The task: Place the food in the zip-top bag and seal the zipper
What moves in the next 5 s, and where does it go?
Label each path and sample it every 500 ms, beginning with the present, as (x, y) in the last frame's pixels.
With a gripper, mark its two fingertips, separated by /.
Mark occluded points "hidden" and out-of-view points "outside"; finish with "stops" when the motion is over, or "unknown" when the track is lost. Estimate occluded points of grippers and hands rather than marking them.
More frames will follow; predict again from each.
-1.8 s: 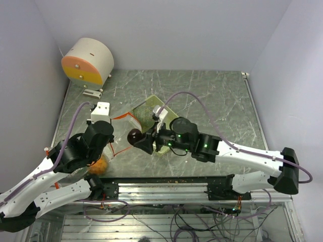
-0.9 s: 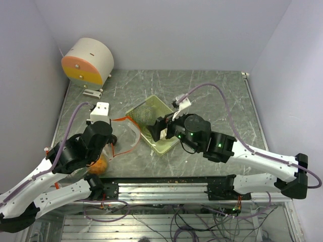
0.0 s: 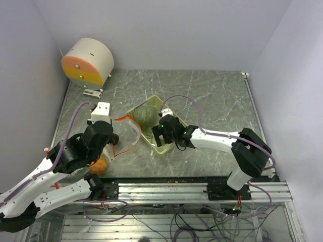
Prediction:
white garlic bulb: hidden hidden (153, 134) (152, 134) (152, 130) (153, 123) (141, 129) (125, 127) (120, 138) (116, 143) (117, 144)
robot's right gripper: (157, 141)/(172, 134) (163, 138)/(164, 138) (157, 130)/(168, 125) (153, 136)/(163, 129) (154, 136)/(156, 134) (158, 124)/(160, 123) (142, 141)/(143, 139) (124, 134)/(134, 125) (138, 130)/(153, 119) (158, 129)/(171, 125) (150, 132)/(161, 128)

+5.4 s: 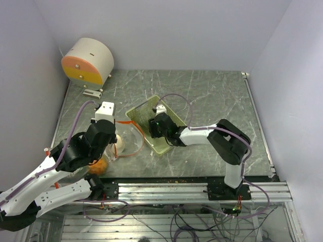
green netted melon: (147, 115) (154, 112) (156, 109) (159, 121) (145, 136) (136, 137) (132, 135) (130, 136) (130, 138) stops
robot's left gripper: (112, 126)/(112, 126) (112, 126)/(112, 126) (112, 126)/(112, 126) (112, 126)/(112, 126) (114, 126)/(114, 126) (115, 127)/(115, 127) (116, 128)/(116, 128) (117, 128)/(117, 128) (119, 128)/(119, 128) stops
robot's right gripper: (150, 130)/(157, 128) (153, 128)/(154, 128) (158, 119)/(159, 119) (162, 128)/(163, 127) (154, 145)/(154, 144) (141, 144)/(141, 143) (134, 138)/(135, 137) (127, 154)/(127, 153) (126, 135)/(127, 134) (126, 136)/(139, 128) (145, 151)/(157, 144)

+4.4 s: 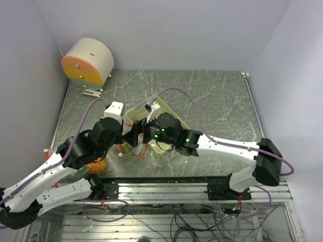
green netted melon: (129, 140) (129, 139) (128, 139) (129, 139) (131, 138) (134, 141) (138, 144) stops
clear zip-top bag with orange zipper: (128, 141) (128, 140) (128, 140) (130, 137) (132, 133) (136, 135) (140, 138) stops
robot's left gripper: (121, 128)/(121, 128) (121, 128)/(121, 128) (122, 128)/(122, 128) (120, 128)/(120, 128) (119, 127)/(119, 127) (128, 130)/(128, 130) (130, 135)/(130, 135) (131, 134)/(131, 134) (131, 134)/(131, 134) stops
robot's right gripper: (122, 137)/(135, 129) (143, 147)/(154, 140) (143, 151)/(153, 146) (143, 145)/(144, 145) (136, 126)/(137, 125) (144, 132)/(145, 131) (154, 140)/(162, 132) (139, 161)/(144, 149) (132, 162)/(137, 151) (134, 156)/(134, 155) (140, 143)/(141, 143)

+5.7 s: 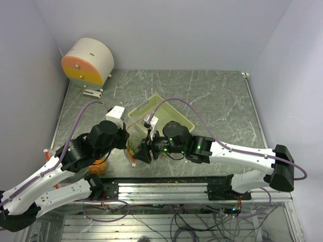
green netted melon: (137, 144) (137, 144) (137, 144) (136, 146) (139, 144) (140, 142) (138, 141) (137, 141) (139, 137) (142, 132) (141, 127)
clear zip-top bag with orange zipper: (139, 139) (139, 140) (139, 140) (138, 140) (140, 139) (140, 139) (140, 138) (139, 139) (140, 135) (141, 129) (140, 124)
robot's left gripper: (129, 134)/(129, 134) (129, 134)/(129, 134) (128, 134)/(128, 134) (128, 134)/(128, 134) (130, 134)/(130, 134) (130, 133)/(130, 133) (132, 129)/(132, 129) (132, 129)/(132, 129) (112, 122)/(128, 128) (107, 122)/(122, 135) (123, 115)/(135, 128)
robot's right gripper: (133, 156)/(137, 148) (133, 161)/(136, 155) (135, 155)/(136, 154) (135, 137)/(137, 136) (134, 131)/(142, 130) (133, 136)/(145, 128) (128, 153)/(136, 142) (131, 150)/(132, 149) (132, 143)/(133, 143) (141, 115)/(142, 115) (136, 107)/(136, 107)

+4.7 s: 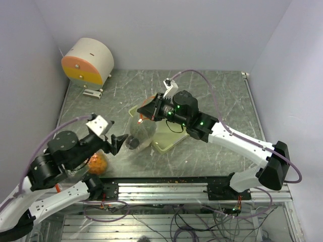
dark purple plum: (133, 143) (129, 139) (128, 139) (123, 148) (117, 159) (118, 173) (121, 176) (124, 177) (125, 171) (127, 165) (127, 167)
white garlic bulb: (144, 144) (141, 140) (140, 140) (135, 149) (128, 162) (130, 179) (133, 180) (136, 181) (137, 176) (139, 170) (140, 173)
green netted melon: (143, 130) (141, 127) (140, 127) (137, 134) (134, 146) (138, 162) (139, 162) (140, 162) (142, 159) (145, 155) (146, 158)
clear zip-top bag with orange zipper: (141, 127) (140, 124) (140, 124) (137, 132) (133, 144) (136, 159) (137, 161) (137, 162) (140, 158) (143, 154) (145, 156)
robot's left gripper: (115, 122)/(128, 134) (124, 113)/(136, 125) (132, 113)/(142, 122) (136, 119)/(136, 120) (127, 130)/(128, 131) (130, 145)/(131, 145) (134, 148)/(134, 148) (133, 150)/(134, 150) (130, 140)/(136, 154) (133, 131)/(142, 151) (133, 132)/(139, 145)
robot's right gripper: (138, 110)/(139, 110) (135, 108)/(135, 108) (134, 108)/(135, 108) (137, 111)/(137, 111) (152, 123)/(157, 116) (147, 144)/(146, 125) (144, 156)/(137, 135) (134, 152)/(133, 151) (140, 148)/(140, 147) (140, 144)/(140, 143) (142, 145)/(142, 144)

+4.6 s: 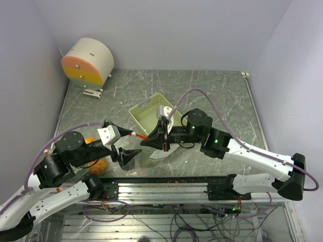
dark purple plum: (127, 163) (127, 168) (128, 172) (127, 169) (124, 172) (124, 173) (123, 174) (123, 175) (115, 174) (108, 172) (104, 167)
white garlic bulb: (139, 169) (140, 174) (141, 179) (140, 176) (136, 177) (136, 178) (135, 179) (135, 180) (127, 180) (120, 179) (118, 173)
green netted melon: (145, 154) (147, 159) (148, 162) (147, 160) (142, 160) (142, 162) (142, 163) (142, 163) (136, 162) (129, 161) (123, 154)
clear zip-top bag with orange zipper: (144, 153) (145, 157) (145, 160) (145, 158) (141, 160) (141, 161) (141, 162) (141, 162) (134, 162) (126, 161) (121, 154)
robot's left gripper: (134, 132)/(142, 149) (131, 130)/(139, 147) (139, 132)/(144, 146) (144, 142)/(144, 142) (145, 146)/(145, 146) (145, 148)/(145, 148) (144, 148)/(144, 148) (144, 149)/(144, 149) (136, 147)/(136, 147) (121, 142)/(121, 142) (111, 139)/(111, 139)
robot's right gripper: (140, 144)/(140, 143) (143, 147)/(143, 146) (143, 149)/(143, 148) (143, 147)/(143, 146) (151, 147)/(151, 135) (143, 152)/(141, 139) (139, 150)/(138, 142) (137, 147)/(137, 145) (144, 144)/(144, 142) (155, 142)/(155, 141) (161, 135)/(162, 132)

